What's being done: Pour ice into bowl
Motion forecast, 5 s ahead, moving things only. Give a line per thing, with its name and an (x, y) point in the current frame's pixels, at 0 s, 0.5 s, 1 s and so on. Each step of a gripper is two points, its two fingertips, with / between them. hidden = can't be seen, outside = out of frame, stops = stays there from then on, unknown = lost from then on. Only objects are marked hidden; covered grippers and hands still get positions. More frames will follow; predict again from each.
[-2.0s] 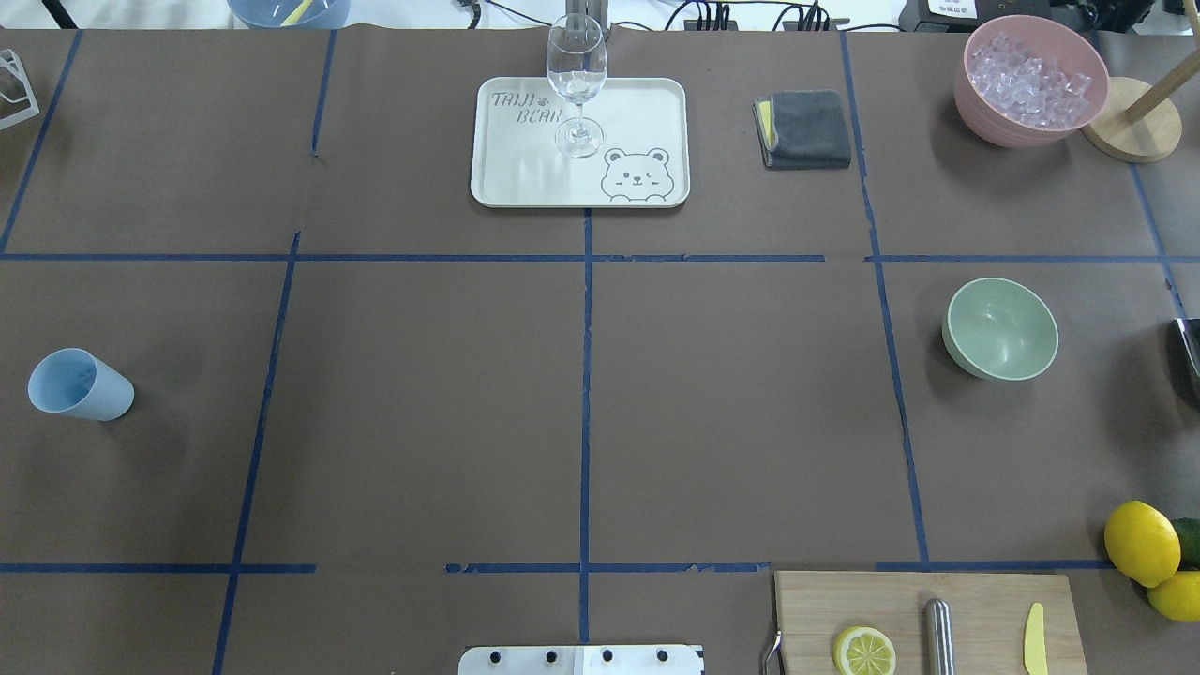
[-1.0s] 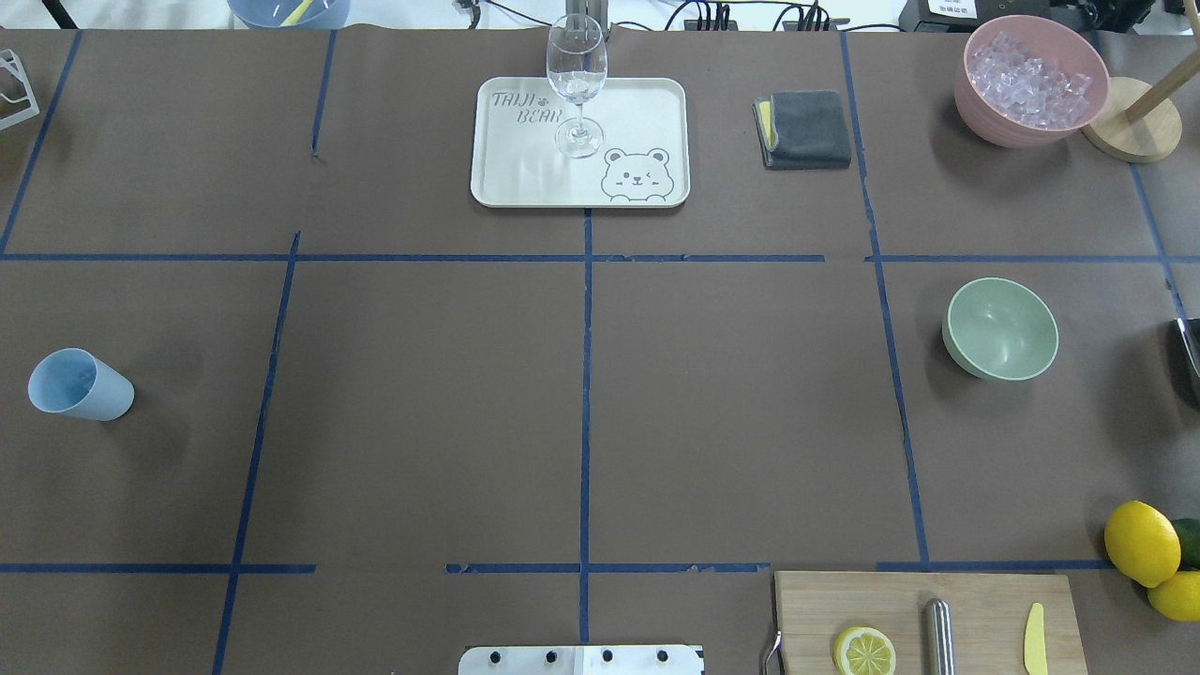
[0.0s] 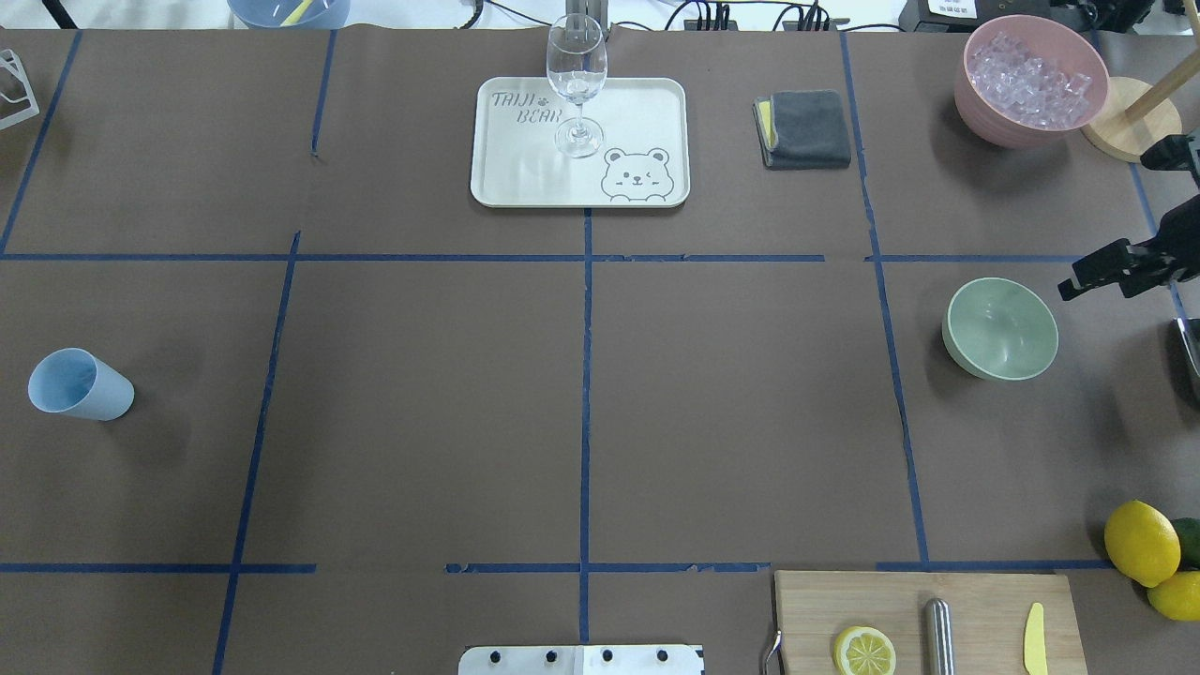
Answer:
green bowl: (999, 330) (999, 330) (1001, 334) (975, 313) (869, 283) (675, 295) (511, 318) (475, 353) stops
robot's right gripper: (1050, 295)/(1108, 293) (1000, 313)/(1061, 313) (1022, 344)/(1060, 343) (1017, 343)/(1021, 343) (913, 275)/(917, 276) (717, 294)/(720, 296) (554, 348)/(557, 350) (521, 381)/(524, 383) (500, 374)/(535, 392) (548, 283)/(613, 324) (637, 237)/(701, 278)

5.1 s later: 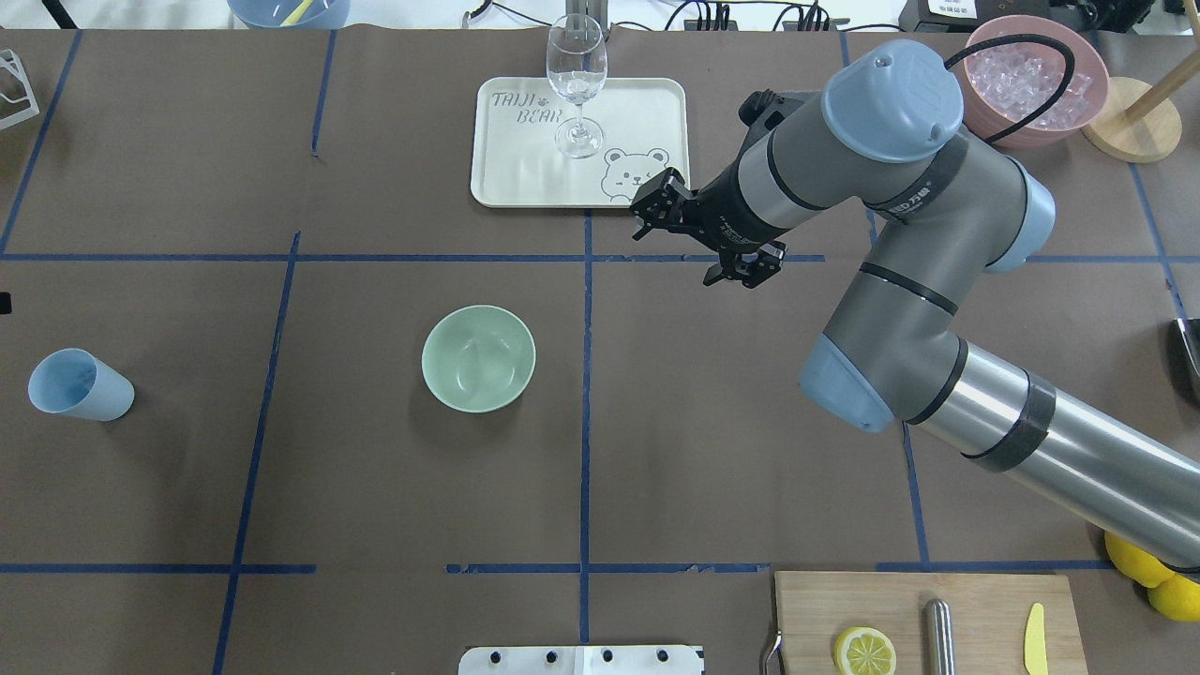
robot's left gripper: outside/(8, 302) outside/(50, 378) outside/(69, 405) (6, 418)/(81, 419) (18, 408)/(92, 408) (34, 398)/(108, 398) (52, 400)/(125, 402) (60, 399)/(133, 401) (50, 390)/(124, 390) (53, 385)/(126, 383) (58, 378)/(130, 376)

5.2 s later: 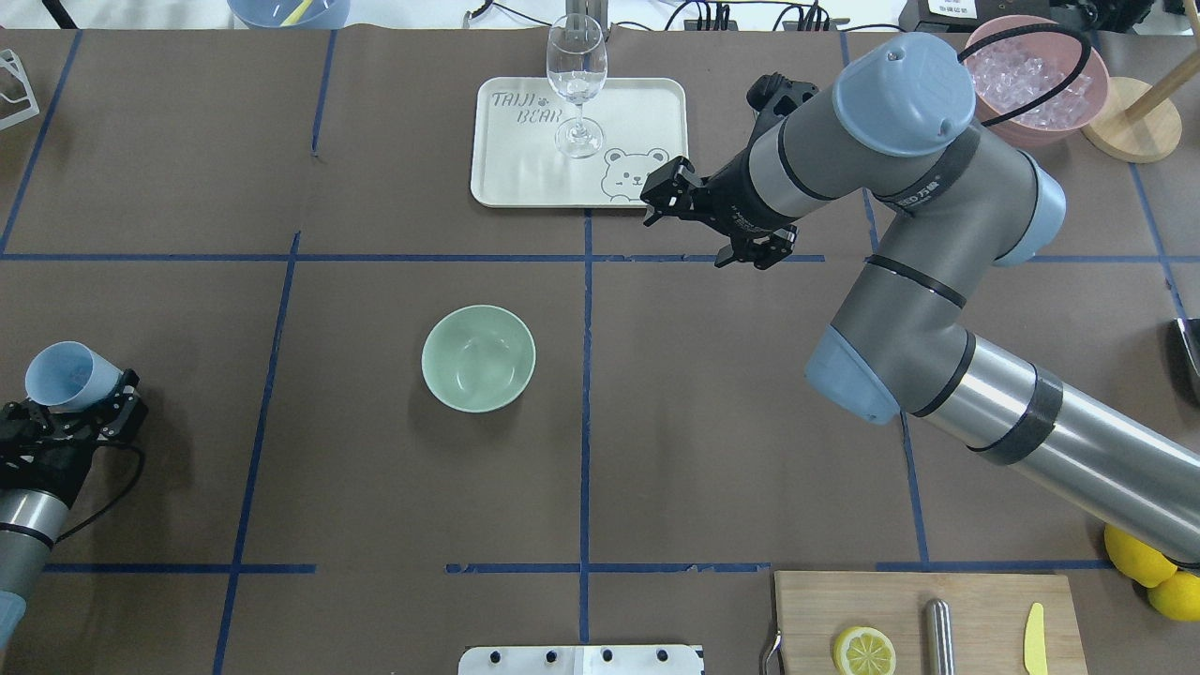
light blue cup: (77, 379) (123, 347) (169, 315) (224, 286) (317, 274) (382, 279) (417, 301) (416, 315) stops
clear ice cubes: hidden hidden hidden (229, 296) (318, 282) (379, 287) (411, 308) hidden (482, 364) stops
robot's left gripper: (62, 376)/(132, 374) (72, 367)/(126, 366) (135, 311)/(187, 319) (227, 263)/(281, 281) (304, 245)/(360, 266) (352, 261)/(405, 288) (386, 270)/(420, 308) (402, 275)/(406, 315) (413, 271)/(399, 307) (412, 275)/(389, 309) (409, 270)/(390, 304)
robot's right gripper: (650, 221)/(715, 259) (650, 222)/(715, 259) (652, 219)/(718, 256) (680, 201)/(746, 236) (708, 197)/(773, 231) (761, 201)/(825, 232) (778, 208)/(842, 238) (783, 211)/(846, 241) (788, 211)/(852, 242) stops

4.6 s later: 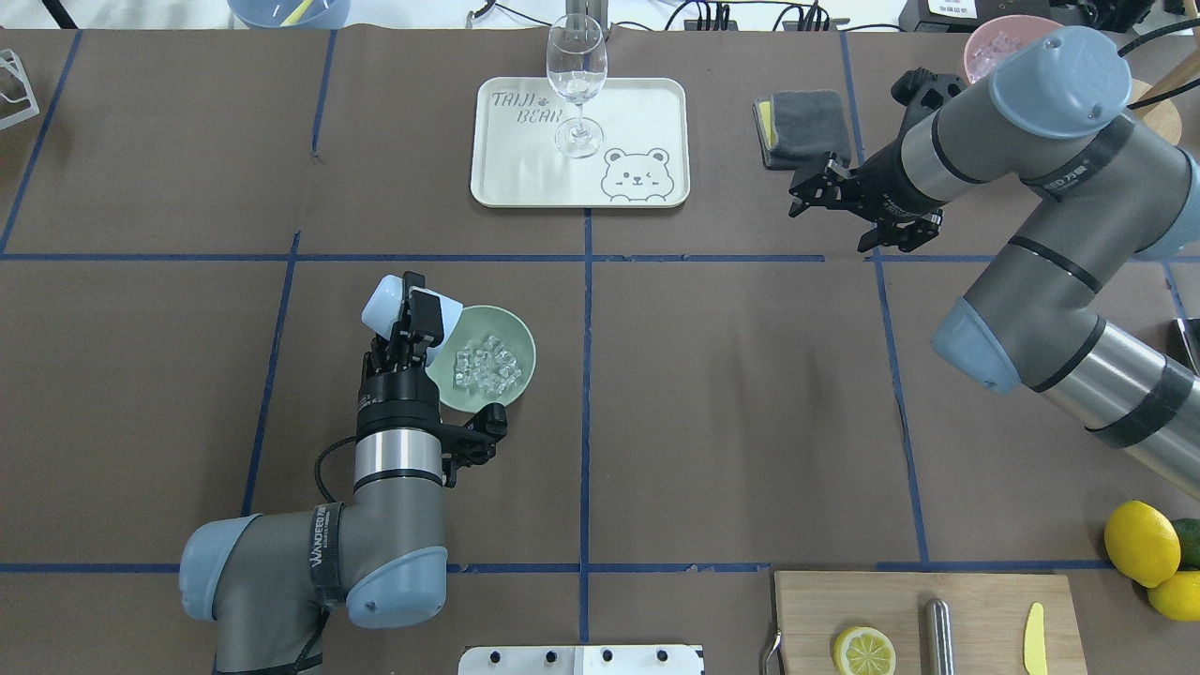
light blue cup: (413, 315) (409, 311) (410, 321) (395, 321) (303, 325) (203, 336) (119, 351) (107, 357) (96, 363) (88, 367) (82, 370)
robot's left gripper: (412, 276)/(388, 309) (403, 267)/(391, 304) (376, 286)/(405, 325) (343, 313)/(396, 335) (273, 325)/(333, 332) (185, 335)/(246, 335) (94, 353)/(151, 352) (63, 357)/(120, 358) (90, 357)/(144, 357) (83, 361)/(135, 361) (83, 365)/(135, 365)
robot's right gripper: (794, 213)/(857, 245) (799, 213)/(862, 245) (806, 207)/(869, 239) (806, 199)/(870, 231) (806, 188)/(870, 221) (805, 184)/(868, 218) (801, 181)/(865, 215) stops

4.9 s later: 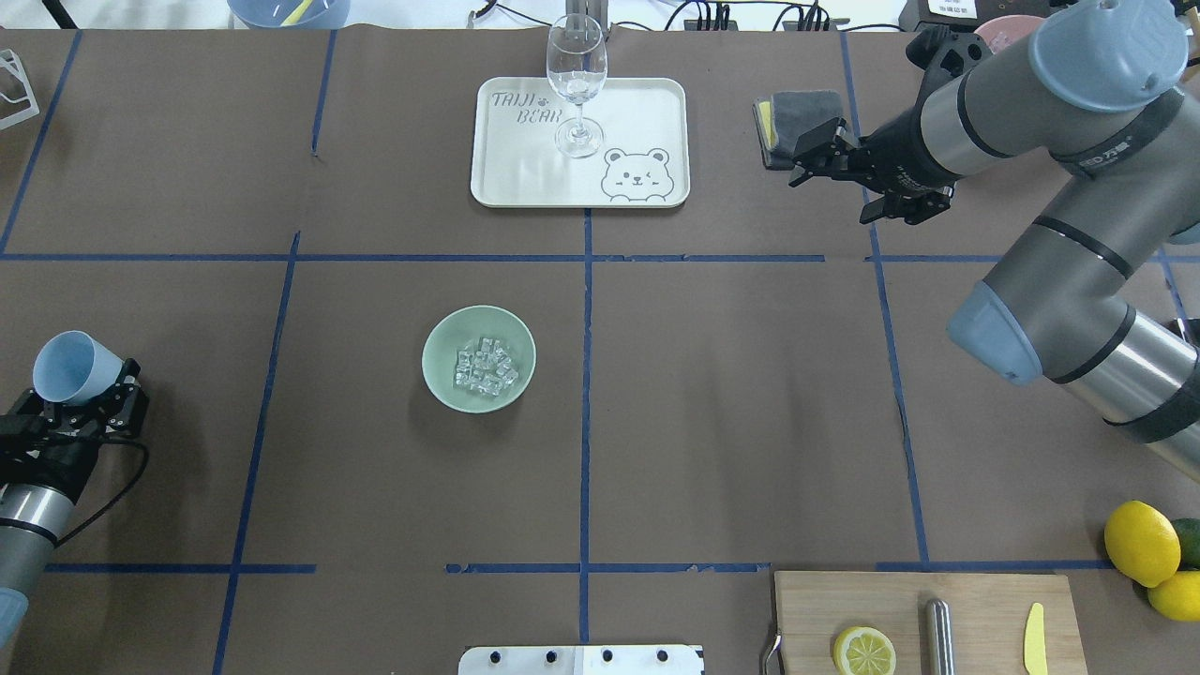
robot's left gripper: (83, 365)/(135, 365) (82, 366)/(136, 368) (75, 375)/(147, 381) (83, 387)/(154, 399) (67, 407)/(137, 424) (39, 446)/(104, 473) outside/(50, 489) outside outside outside outside
robot's right gripper: (794, 182)/(859, 216) (793, 182)/(859, 216) (793, 182)/(858, 216) (793, 182)/(858, 215) (792, 180)/(857, 214) (776, 195)/(841, 229) (695, 253)/(762, 287) (598, 310)/(667, 343) (521, 350)/(588, 378) (500, 361)/(566, 386) (507, 372)/(566, 392)

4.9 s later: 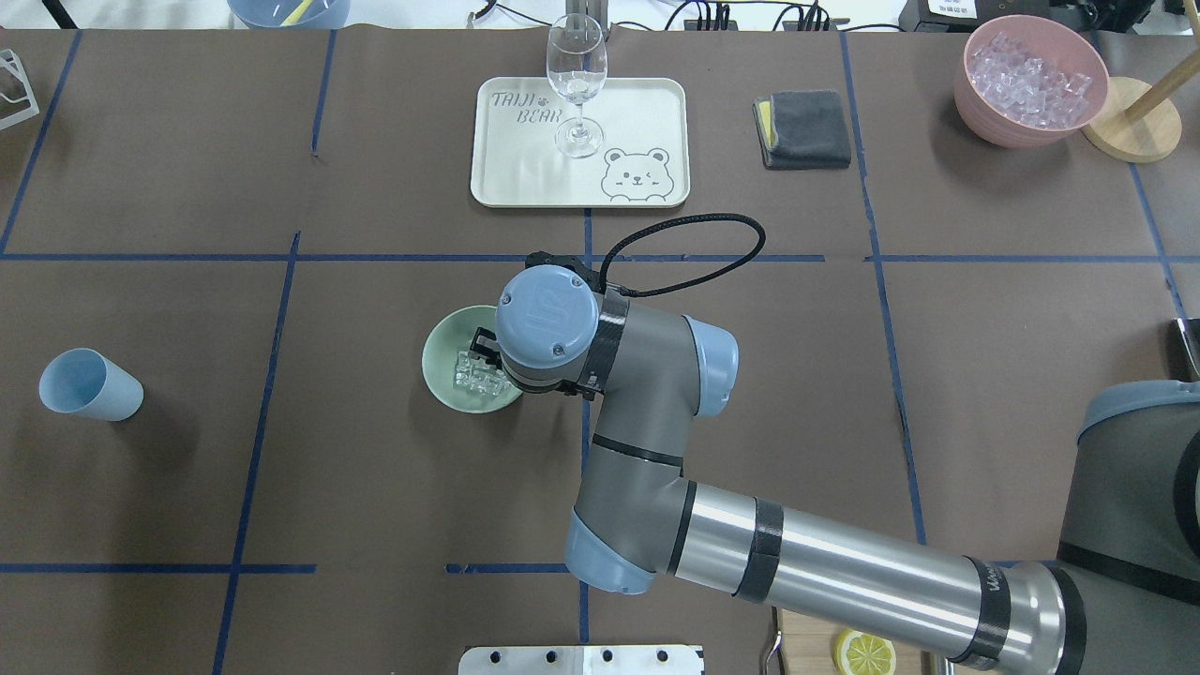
green bowl: (478, 358) (477, 358) (476, 358) (468, 341) (583, 320) (712, 300) (831, 314) (945, 347) (1044, 375) stops
clear ice cubes: (484, 369) (484, 370) (483, 371) (465, 349) (574, 330) (695, 312) (810, 327) (921, 358) (1018, 386) stops
robot's right gripper: (505, 369)/(566, 390) (509, 377)/(555, 392) (510, 365)/(535, 373) (519, 355)/(523, 356) (588, 322)/(591, 323) (781, 306)/(784, 307) (988, 322)/(991, 322) (1083, 366)/(1086, 366) (1085, 373)/(1088, 373) (1069, 368)/(1087, 368) (1080, 341)/(1141, 344)

